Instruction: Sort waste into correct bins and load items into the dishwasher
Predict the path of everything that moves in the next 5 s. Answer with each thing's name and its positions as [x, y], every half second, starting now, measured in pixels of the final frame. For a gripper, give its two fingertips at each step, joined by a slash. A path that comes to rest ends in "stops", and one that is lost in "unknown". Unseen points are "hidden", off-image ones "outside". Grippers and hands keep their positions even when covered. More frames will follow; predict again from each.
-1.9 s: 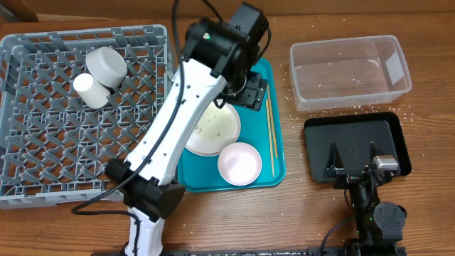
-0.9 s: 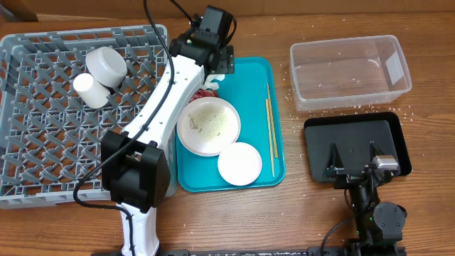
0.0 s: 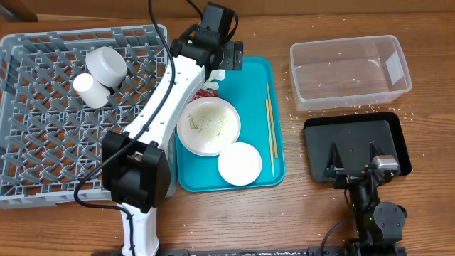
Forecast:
robot's left gripper: [200, 52]/[234, 53] [204, 57]/[236, 61] [206, 57]/[240, 61] [206, 56]/[243, 61] [211, 41]/[247, 49] [209, 48]/[236, 55] [210, 58]/[235, 66] [207, 57]/[234, 62] [157, 35]/[197, 36] [135, 56]/[174, 48] [135, 56]/[174, 48]

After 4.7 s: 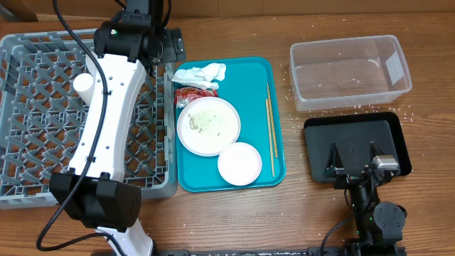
robot's right gripper: [335, 146]/[374, 144] [335, 146]/[374, 144] [335, 146]/[374, 144] [335, 146]/[374, 144] [335, 146]/[374, 144] [335, 146]/[374, 144] [335, 146]/[374, 144] [345, 139]/[386, 137] [370, 160]/[399, 138] [332, 92]/[368, 86] [257, 90]/[286, 81]

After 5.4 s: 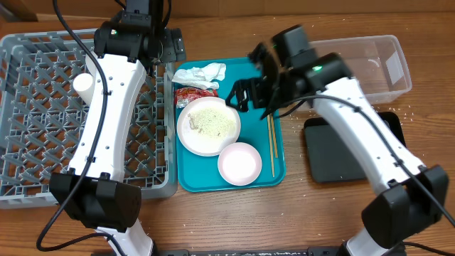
folded white napkin: [209, 75] [209, 75] [209, 75] [209, 75] [209, 75] [209, 75] [207, 75] [207, 74] [207, 74] [243, 58] [289, 57]
crumpled white napkin: [191, 78] [191, 78] [191, 78] [191, 78] [191, 78] [191, 78] [190, 78] [189, 77] [190, 77] [224, 70] [244, 65]
robot's right gripper: [229, 105]/[255, 100] [206, 162]/[235, 152] [207, 129]/[236, 126] [216, 76]/[238, 76] [199, 71]/[219, 72] [204, 78]/[221, 80] [201, 82]/[212, 82] [202, 82]/[214, 82] [215, 82]/[215, 82] [254, 38]/[254, 38] [331, 25]/[331, 25]

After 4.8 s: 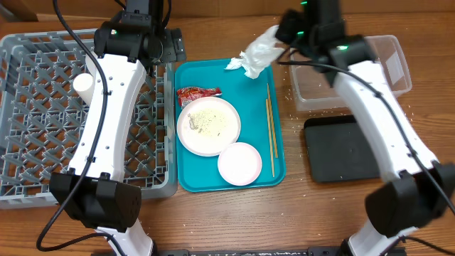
folded white napkin: [264, 48] [325, 70] [349, 78] [349, 78] hidden hidden hidden hidden [349, 78] stops
crumpled white napkin: [244, 65] [245, 65] [245, 65] hidden hidden hidden [240, 66] [236, 66] [233, 67] [298, 46] [338, 52]
robot's right gripper: [287, 23]/[287, 23] [353, 25]/[370, 36] [278, 4]/[309, 19] [228, 54]/[259, 59] [232, 63]/[256, 67] [248, 66]/[248, 66] outside [228, 39]/[254, 39] [234, 59]/[239, 58] [279, 45]/[279, 45] [354, 46]/[366, 56]

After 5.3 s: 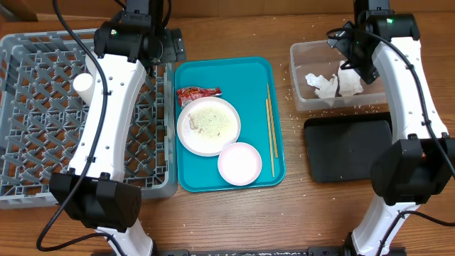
red snack wrapper: [198, 95] [198, 95] [198, 95] [198, 95] [198, 95] [198, 95] [198, 95] [198, 95] [201, 92] [207, 81] [223, 50]
robot's left gripper: [135, 56]/[174, 48] [135, 56]/[174, 48] [134, 51]/[172, 43] [183, 79]/[217, 69] [184, 76]/[219, 72] [190, 77]/[216, 76] [202, 78]/[216, 76] [204, 90]/[219, 79] [211, 90]/[221, 80] [218, 86]/[218, 86] [235, 50]/[235, 49]
robot's right gripper: [340, 48]/[368, 72] [407, 33]/[436, 70] [424, 40]/[452, 78] stops

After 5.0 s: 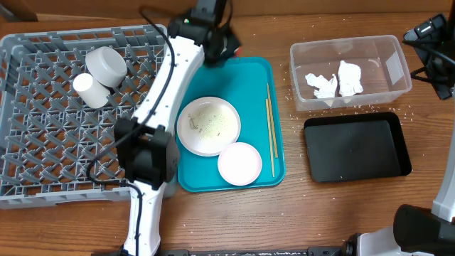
red snack wrapper: [223, 50] [318, 47] [323, 60] [306, 77] [303, 80] stops
robot's left gripper: [235, 50]/[235, 49] [326, 65]/[326, 65] [311, 64]/[332, 70] [244, 80]/[281, 89] [217, 97]/[251, 105] [181, 111]/[219, 115] [194, 123]/[223, 123] [218, 155]/[249, 167] [241, 165]/[266, 172] [244, 170]/[259, 173] [248, 177]/[249, 177]

